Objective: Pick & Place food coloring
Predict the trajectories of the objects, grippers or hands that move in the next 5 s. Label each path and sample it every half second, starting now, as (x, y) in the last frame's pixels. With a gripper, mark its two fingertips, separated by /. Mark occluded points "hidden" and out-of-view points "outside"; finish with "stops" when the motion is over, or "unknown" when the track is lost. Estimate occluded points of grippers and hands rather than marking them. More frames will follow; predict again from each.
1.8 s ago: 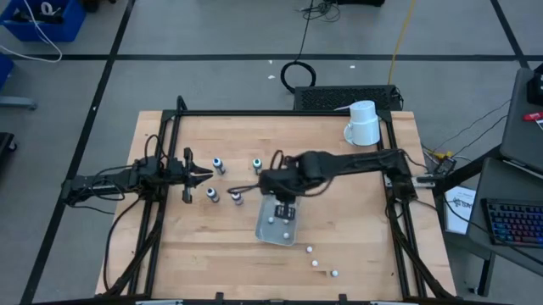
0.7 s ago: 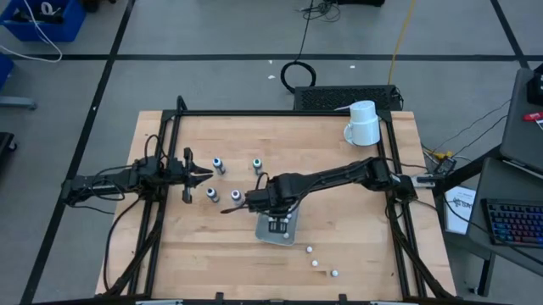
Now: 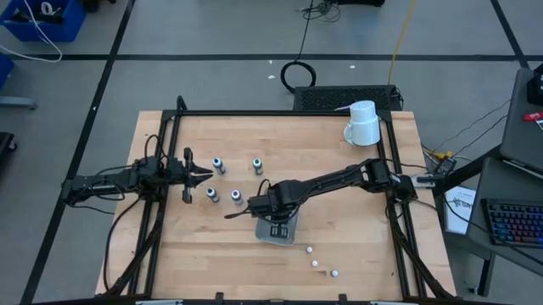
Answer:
robot's right gripper: (278, 217)/(278, 214) (277, 219)/(277, 216) (277, 220)/(277, 216) (275, 221)/(276, 215) (288, 223)/(289, 217) (308, 241)/(311, 235) (307, 251)/(310, 246) stops

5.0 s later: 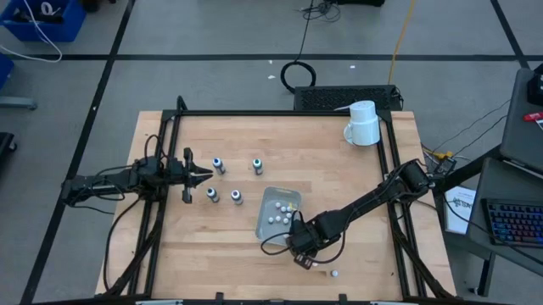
robot's right gripper: (306, 249)/(308, 245) (306, 246)/(307, 244) (310, 228)/(311, 226) (294, 201)/(294, 198) (287, 196)/(287, 194) (287, 200)/(287, 197) (288, 201)/(288, 199) (286, 202)/(287, 200) (286, 204)/(287, 199) (289, 201)/(290, 196) (320, 239)/(323, 235)

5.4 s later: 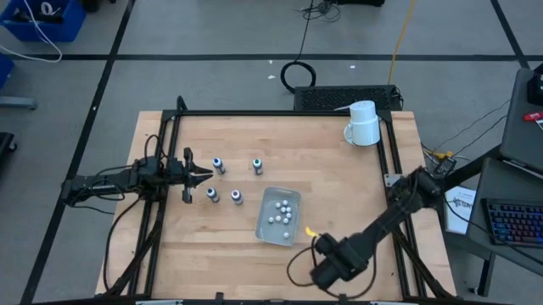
robot's right gripper: (336, 265)/(340, 261) (337, 272)/(341, 268) (335, 272)/(338, 268) (334, 274)/(337, 270) (332, 274)/(336, 270) (332, 275)/(335, 271) (334, 277)/(338, 273) (334, 277)/(337, 273) (333, 270)/(334, 268) (321, 232)/(322, 229) (294, 197)/(295, 194)

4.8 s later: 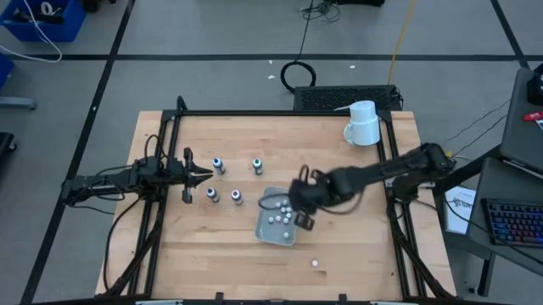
robot's right gripper: (299, 205)/(300, 203) (290, 200)/(290, 197) (293, 204)/(294, 201) (293, 206)/(294, 204) (293, 209)/(293, 207) (292, 213)/(292, 210) (291, 215)/(293, 210) (291, 214)/(293, 209) (295, 216)/(297, 211) (318, 251)/(321, 246) (314, 262)/(317, 257)

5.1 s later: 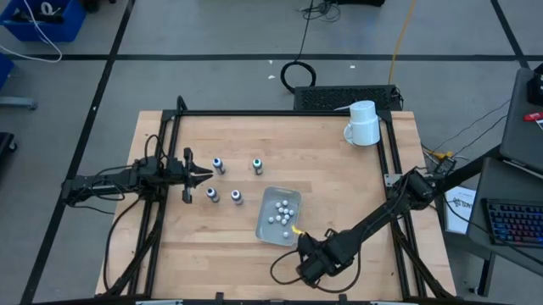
robot's right gripper: (315, 262)/(318, 258) (313, 266)/(316, 261) (314, 265)/(317, 261) (315, 264)/(316, 262) (307, 237)/(308, 235) (299, 197)/(299, 195) (294, 201)/(294, 199) (294, 202)/(294, 200) (294, 204)/(295, 202) (293, 207)/(294, 205) (292, 209)/(293, 205)

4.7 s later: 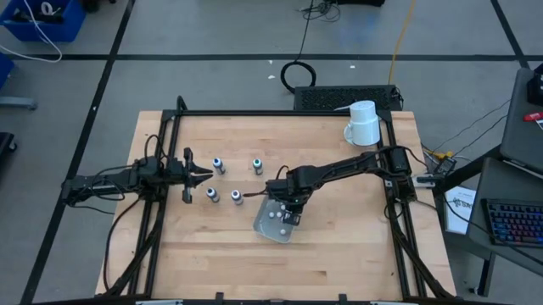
robot's right gripper: (293, 208)/(294, 204) (292, 209)/(293, 205) (292, 210)/(293, 206) (292, 211)/(294, 205) (296, 208)/(298, 203) (315, 196)/(317, 190) (313, 191)/(314, 186) (328, 186)/(328, 182) (335, 181)/(335, 177) stops

